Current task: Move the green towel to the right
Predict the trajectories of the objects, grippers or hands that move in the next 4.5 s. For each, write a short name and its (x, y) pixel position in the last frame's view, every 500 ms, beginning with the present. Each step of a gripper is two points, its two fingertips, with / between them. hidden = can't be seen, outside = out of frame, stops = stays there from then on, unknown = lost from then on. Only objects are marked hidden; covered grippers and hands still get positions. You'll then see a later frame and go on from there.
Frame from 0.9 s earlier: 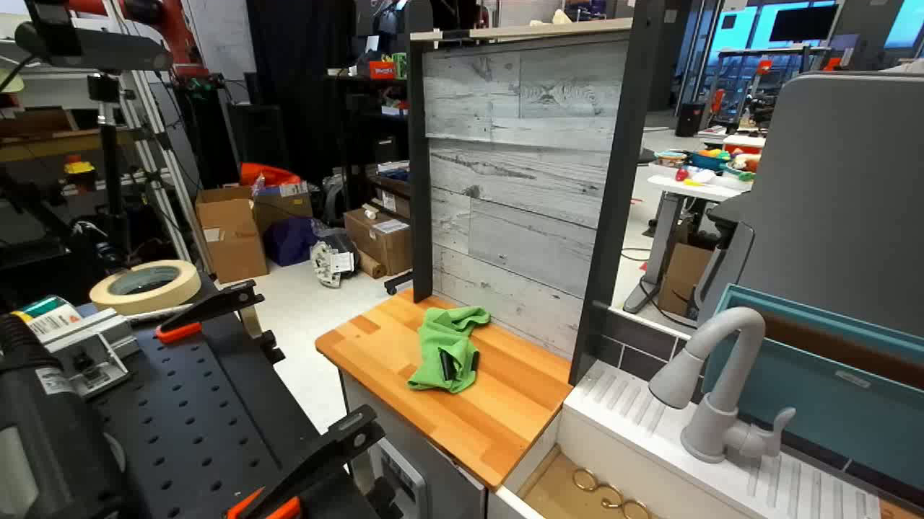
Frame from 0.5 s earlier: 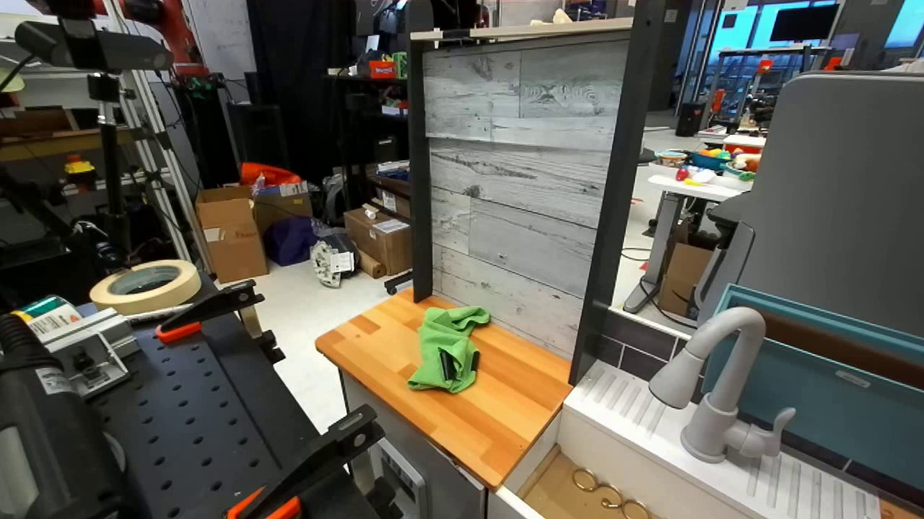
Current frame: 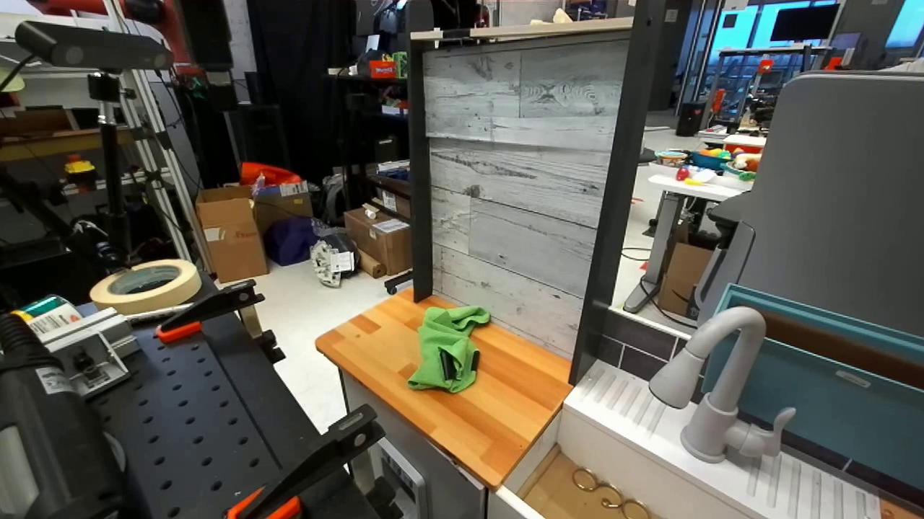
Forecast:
green towel: (448, 350) (448, 350) (448, 350) (448, 350) (448, 350) (455, 355) (466, 362) (495, 387) (516, 410) (518, 412)
gripper: (230, 110)/(225, 86) (331, 184)/(327, 154) (372, 274)/(370, 240) (409, 316)/(407, 281) (422, 342)/(422, 306) (438, 366)/(438, 328) (449, 382)/(451, 343) (480, 409)/(484, 364) (505, 437)/(513, 387) (491, 406)/(498, 357)

